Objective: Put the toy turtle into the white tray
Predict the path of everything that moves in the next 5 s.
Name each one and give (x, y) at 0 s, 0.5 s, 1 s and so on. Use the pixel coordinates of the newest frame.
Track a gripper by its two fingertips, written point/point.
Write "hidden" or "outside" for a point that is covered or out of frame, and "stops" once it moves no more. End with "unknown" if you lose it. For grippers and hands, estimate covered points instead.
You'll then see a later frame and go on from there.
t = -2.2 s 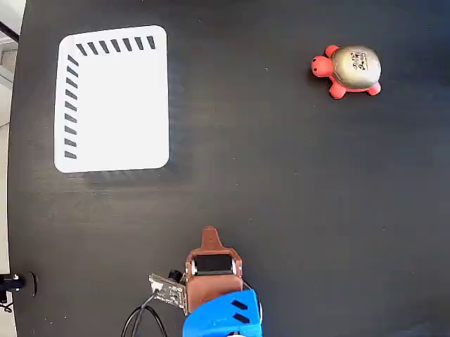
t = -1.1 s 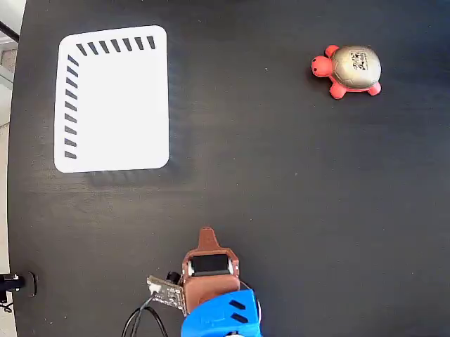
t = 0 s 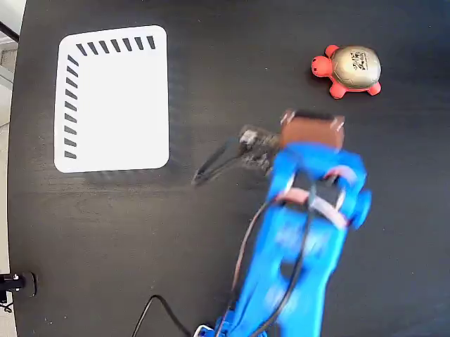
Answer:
red toy turtle with gold shell: (349, 70) (349, 70) (349, 70) (349, 70) (349, 70) (349, 70) (349, 71) (349, 74) (348, 79) (349, 83) (351, 85)
brown gripper on blue arm: (309, 131)/(309, 138) (341, 96)/(340, 109) (359, 58)/(355, 96) (362, 37)/(357, 93) (360, 35)/(354, 93) (359, 36)/(352, 93) (358, 37)/(351, 93) (356, 47)/(350, 94) (357, 55)/(351, 95) (358, 61)/(352, 97) (359, 67)/(352, 100)

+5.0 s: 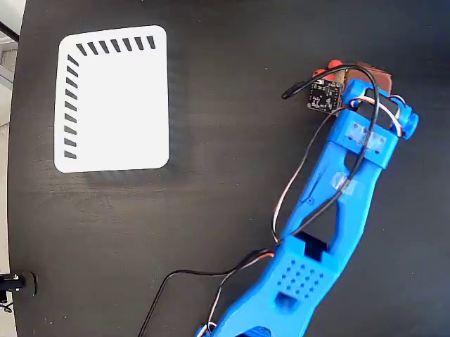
red toy turtle with gold shell: (351, 85) (290, 64) (219, 41) (165, 63) (113, 91) (113, 96) (120, 96) hidden (120, 107) stops
brown gripper on blue arm: (359, 67)/(352, 100) (296, 45)/(292, 81) (220, 20)/(221, 59) (163, 39)/(169, 80) (109, 65)/(120, 109) (106, 59)/(120, 113) (113, 52)/(126, 112) (122, 59)/(132, 104) (171, 109)/(176, 145) (198, 179)/(201, 201) (200, 211)/(202, 222)

